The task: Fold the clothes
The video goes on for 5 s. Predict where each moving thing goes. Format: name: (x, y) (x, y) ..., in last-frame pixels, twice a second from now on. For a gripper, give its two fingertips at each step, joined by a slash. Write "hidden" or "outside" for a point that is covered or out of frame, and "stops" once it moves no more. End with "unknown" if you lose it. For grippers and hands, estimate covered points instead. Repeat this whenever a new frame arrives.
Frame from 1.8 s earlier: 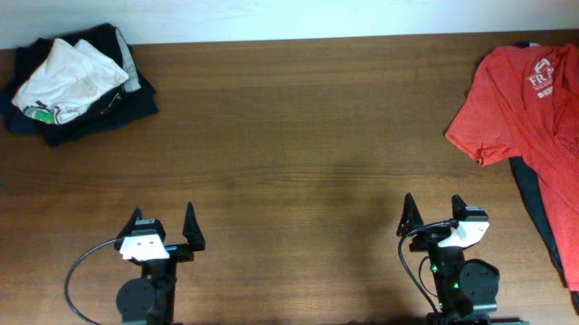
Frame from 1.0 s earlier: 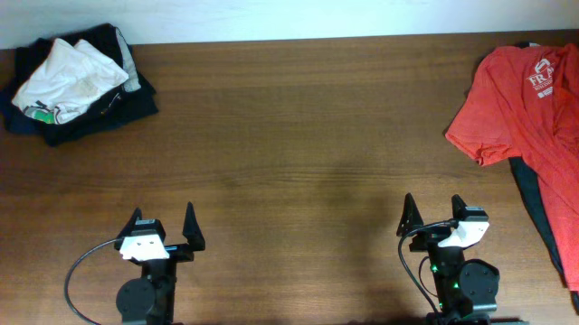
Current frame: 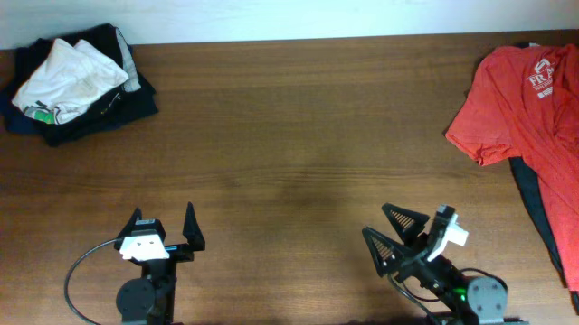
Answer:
red t-shirt: (534, 131) (534, 131) (534, 131) (504, 130) (466, 128) (428, 127) (361, 161) (335, 171) (333, 172) (333, 172) (342, 161)
dark teal garment: (548, 185) (548, 185) (548, 185) (522, 183) (489, 180) (456, 177) (394, 180) (376, 181) (375, 181) (375, 179) (394, 160)
robot's right gripper: (367, 231)/(385, 207) (433, 127)/(485, 131) (442, 99)/(490, 100) (460, 139)/(499, 149) (481, 144)/(482, 144) (545, 11)/(546, 11) (330, 95)/(341, 93) (324, 145)/(371, 131) (327, 183)/(348, 178) (331, 164)/(332, 164) (366, 80)/(369, 79)

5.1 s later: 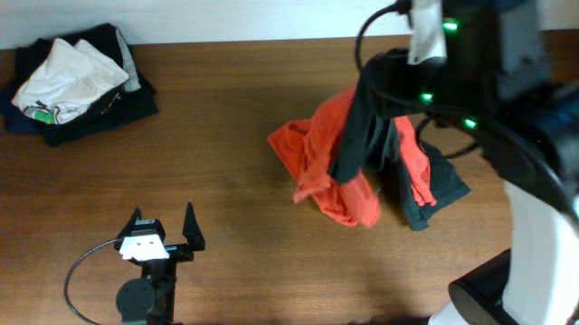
red t-shirt: (344, 159) (357, 173) (369, 173) (369, 173) (369, 173) (369, 173) (369, 173) (369, 173) (369, 173) (365, 174) (353, 177)
dark teal garment: (398, 155) (470, 122) (496, 181) (487, 199) (487, 199) (527, 161) (545, 180) (548, 208) stops
robot's right gripper: (380, 64)/(381, 63) outside outside (553, 111)/outside (420, 185)/(453, 204) (475, 161)/(475, 161) outside (566, 97)/outside (365, 173)/(409, 175) (328, 191)/(328, 191) (238, 192)/(278, 178)

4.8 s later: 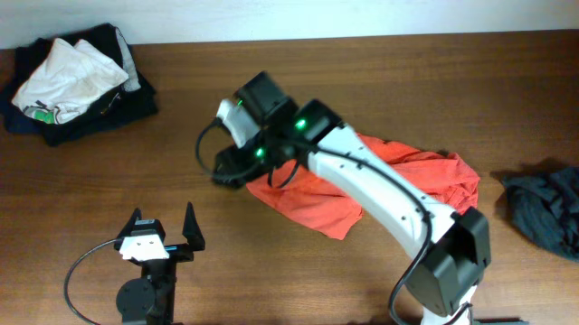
red t-shirt: (353, 177) (353, 177) (353, 177) (353, 177) (353, 177) (353, 177) (353, 177) (336, 174) (312, 191) (294, 206) (288, 218)
robot's left gripper: (139, 210)/(187, 204) (139, 210)/(187, 204) (139, 210)/(187, 204) (204, 204)/(239, 230) (178, 147)/(222, 150) (221, 169)/(261, 173) (237, 165)/(249, 166) (218, 160)/(218, 160) (167, 277)/(167, 277) (150, 288)/(150, 288) (70, 275)/(70, 275)
robot's right gripper: (214, 184)/(235, 174) (365, 159)/(411, 166) (411, 241)/(463, 248) (404, 271)/(452, 276) (403, 267)/(450, 272) (402, 260)/(449, 264) (402, 259)/(449, 264) (401, 260)/(448, 264) (376, 216)/(419, 226) (372, 209)/(380, 211) (444, 159)/(444, 159)

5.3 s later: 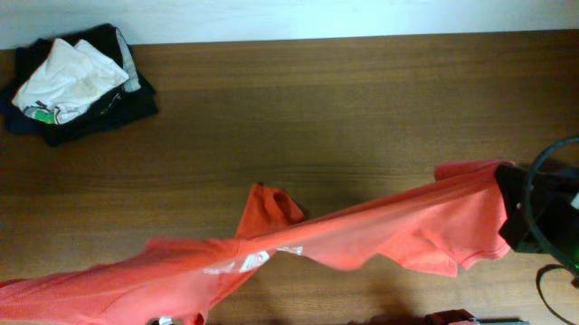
red t-shirt: (276, 248) (294, 144) (304, 109) (296, 167) (271, 197) (270, 199) (270, 199) (315, 197) (330, 198) (331, 199) (325, 189)
robot's left gripper: outside (152, 50)/(152, 50) (127, 78)/(127, 78) (112, 187)/(132, 184) (132, 236)/(176, 226) (148, 230)/(189, 220) (149, 227)/(189, 217) (150, 240)/(191, 230) (250, 263)/(284, 266) (287, 272)/(319, 272) (249, 274)/(249, 274)
robot's right gripper: (497, 169)/(497, 169) (446, 46)/(446, 46) (494, 84)/(494, 84) (478, 207)/(497, 212) (398, 207)/(426, 217) (346, 207)/(359, 209) (343, 217)/(343, 217) (486, 185)/(486, 185) (503, 192)/(504, 192) (502, 194)/(502, 194) (499, 198)/(499, 198)

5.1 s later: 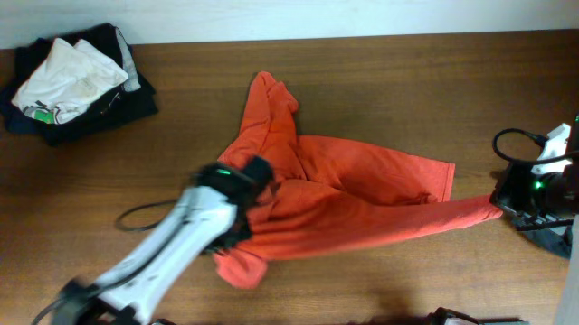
red t-shirt: (322, 186) (320, 186) (320, 186) (320, 186) (320, 186) (326, 182) (304, 154) (276, 120) (278, 130) (283, 162) (280, 173)
robot's left gripper: (211, 245)/(214, 244) (201, 255)/(234, 251) (244, 276)/(275, 272) (237, 270)/(255, 268) (235, 271)/(235, 271) (185, 228)/(185, 228) (190, 99)/(190, 99) outside (120, 87)/(120, 87) (137, 222)/(154, 215) (174, 236)/(187, 230)
robot's right gripper: (499, 198)/(499, 198) (499, 198)/(499, 198) (498, 198)/(499, 198) (499, 198)/(499, 198) (498, 198)/(499, 198) (495, 185)/(495, 185) (453, 106)/(453, 106) (574, 34)/(574, 34) (459, 113)/(460, 113) (453, 193)/(480, 201) (406, 214)/(428, 223)

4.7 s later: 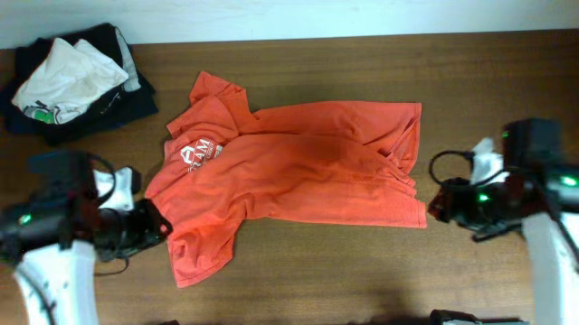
red t-shirt: (280, 173) (280, 173) (281, 174) (282, 175) (324, 194) (324, 195) (302, 198) (287, 200) stops
robot's left gripper: (156, 234)/(171, 228) (175, 232)/(187, 226) (168, 234)/(184, 226) (168, 234)/(183, 227) (168, 220)/(187, 211) (201, 193)/(224, 186) (200, 188)/(208, 186) (136, 211)/(150, 201) (142, 219)/(177, 194) stops
robot's right gripper: (429, 210)/(454, 218) (405, 211)/(426, 220) (413, 211)/(430, 219) (424, 231)/(424, 232) (495, 234)/(508, 247) (461, 199)/(496, 232) (411, 201)/(446, 217) (416, 191)/(452, 206) (396, 165)/(424, 169) (382, 167)/(409, 168) (397, 165)/(412, 165)

